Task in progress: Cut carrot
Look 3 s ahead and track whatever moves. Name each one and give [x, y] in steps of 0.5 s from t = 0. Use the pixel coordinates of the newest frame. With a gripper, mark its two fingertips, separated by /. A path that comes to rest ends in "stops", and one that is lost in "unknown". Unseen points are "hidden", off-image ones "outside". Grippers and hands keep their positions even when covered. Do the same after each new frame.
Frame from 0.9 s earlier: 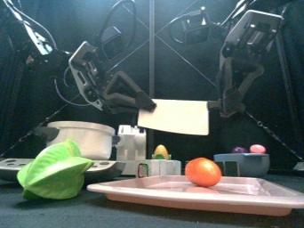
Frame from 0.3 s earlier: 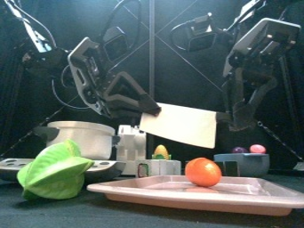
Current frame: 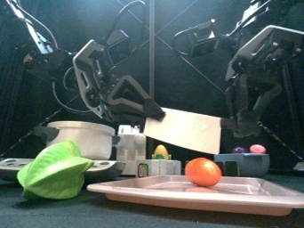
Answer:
toy cleaver: [190, 130] [193, 135] [192, 141] [195, 148] [195, 152] [194, 161] [196, 155]
orange carrot tip half: [205, 172] [205, 172] [201, 173] [201, 173] [200, 174] [218, 174] [224, 176]
orange carrot stem half: [198, 171] [198, 171] hidden hidden hidden hidden [186, 175]
white pot with gray handles: [79, 140] [79, 140] [79, 140] [78, 138] [72, 138] [65, 135] [58, 137]
left gripper: [164, 117]/[161, 114] [167, 120]/[164, 118] [167, 127]/[164, 124] [168, 135]/[166, 132] [168, 141]/[166, 139] [166, 152]/[165, 149] [167, 146]/[165, 144]
right gripper: [240, 136]/[235, 132] [244, 141]/[238, 137] [247, 149]/[241, 144] [250, 153]/[242, 149] [251, 155]/[243, 151] [251, 161]/[243, 157] [252, 154]/[244, 151]

